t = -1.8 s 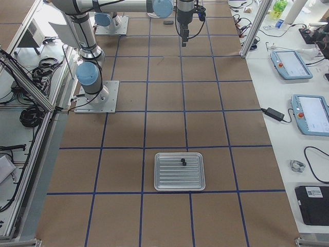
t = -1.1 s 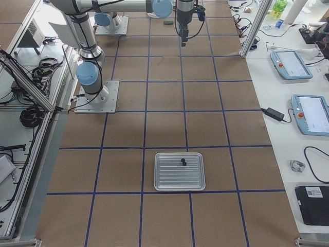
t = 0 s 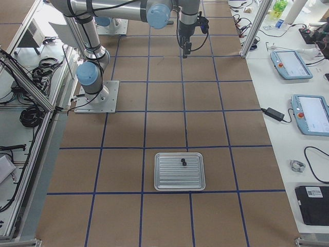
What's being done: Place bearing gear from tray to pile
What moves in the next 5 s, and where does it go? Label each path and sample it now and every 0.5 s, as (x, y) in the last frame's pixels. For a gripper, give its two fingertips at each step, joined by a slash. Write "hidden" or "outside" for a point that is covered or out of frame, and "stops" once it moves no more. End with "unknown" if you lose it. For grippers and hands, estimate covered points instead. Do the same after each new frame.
robot's right gripper: (181, 47)/(185, 58) (178, 73)/(185, 86) (177, 111)/(189, 122) (177, 140)/(191, 148) (180, 151)/(196, 156) (181, 155)/(197, 160) (181, 157)/(196, 160) (180, 159)/(193, 162) (180, 162)/(191, 164) (180, 163)/(191, 165) (180, 164)/(189, 165)

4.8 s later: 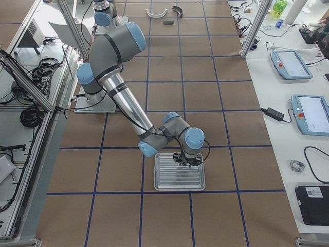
small black bearing gear: (185, 164) (184, 164) (184, 165) (184, 165) (192, 142) (197, 114) (202, 85) (189, 65) (174, 46) (169, 49) (169, 47)
robot's right gripper: (180, 164)/(190, 165) (182, 165)/(187, 166) (182, 166)/(186, 167) (180, 164)/(185, 166) (188, 141)/(192, 143) (200, 109)/(204, 111) (201, 84)/(203, 86) (189, 61)/(191, 63) (173, 45)/(174, 47) (169, 42)/(171, 48) (182, 52)/(188, 60)

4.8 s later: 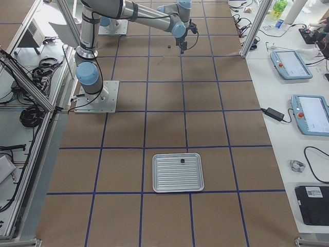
robot's left gripper: outside (173, 3)/(173, 10) (170, 22)/(170, 30) (167, 37)/(168, 44) (169, 42)/(169, 50) (170, 44)/(170, 50) (171, 47)/(171, 49) (175, 40)/(175, 41) (178, 25)/(178, 27) (177, 16)/(177, 17) (172, 16)/(172, 17)
robot's right gripper: (177, 46)/(181, 54) (189, 66)/(197, 74) (190, 95)/(201, 104) (183, 130)/(195, 141) (179, 147)/(190, 158) (180, 152)/(190, 163) (178, 154)/(186, 164) (176, 156)/(184, 166) stops

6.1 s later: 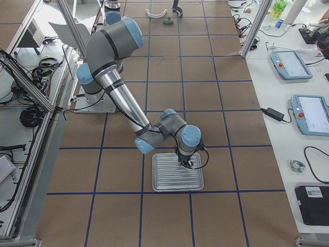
small black bearing gear: hidden hidden hidden (191, 82) (182, 71) (174, 59) (169, 53) stops
robot's left gripper: (175, 8)/(174, 13) outside outside outside outside outside outside outside outside/(165, 6) (164, 21)/(165, 28) (164, 38)/(165, 45)
robot's right gripper: (180, 160)/(183, 163) (181, 156)/(183, 160) (189, 124)/(192, 127) (189, 81)/(191, 83) (175, 57)/(175, 59) (168, 51)/(168, 54) (169, 49)/(168, 53) (180, 48)/(181, 56) (191, 46)/(194, 55) (185, 31)/(189, 40) (182, 27)/(185, 37)

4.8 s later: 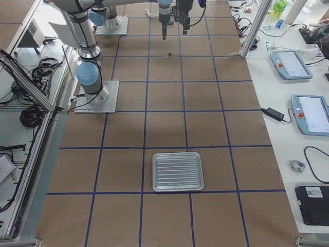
robot's left gripper: (164, 33)/(164, 40) (167, 43)/(167, 50) (168, 48)/(168, 55) (169, 50)/(169, 57) (169, 51)/(169, 58) (169, 54)/(169, 56) (169, 52)/(169, 54) (167, 37)/(167, 39) (165, 18)/(165, 20) (164, 13)/(164, 15) (162, 15)/(162, 17)
robot's right gripper: (182, 24)/(185, 35) (183, 32)/(185, 42) (180, 32)/(181, 43) (179, 32)/(180, 42) (179, 32)/(180, 43) stops

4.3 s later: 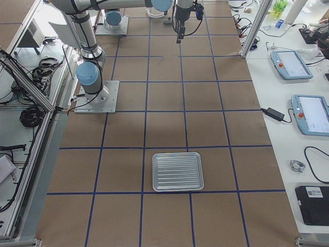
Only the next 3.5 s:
robot's left gripper: (165, 14)/(165, 16) (163, 14)/(163, 16) (162, 16)/(162, 17) (162, 16)/(162, 18) (163, 13)/(163, 18) (169, 4)/(169, 9) outside outside/(171, 2)

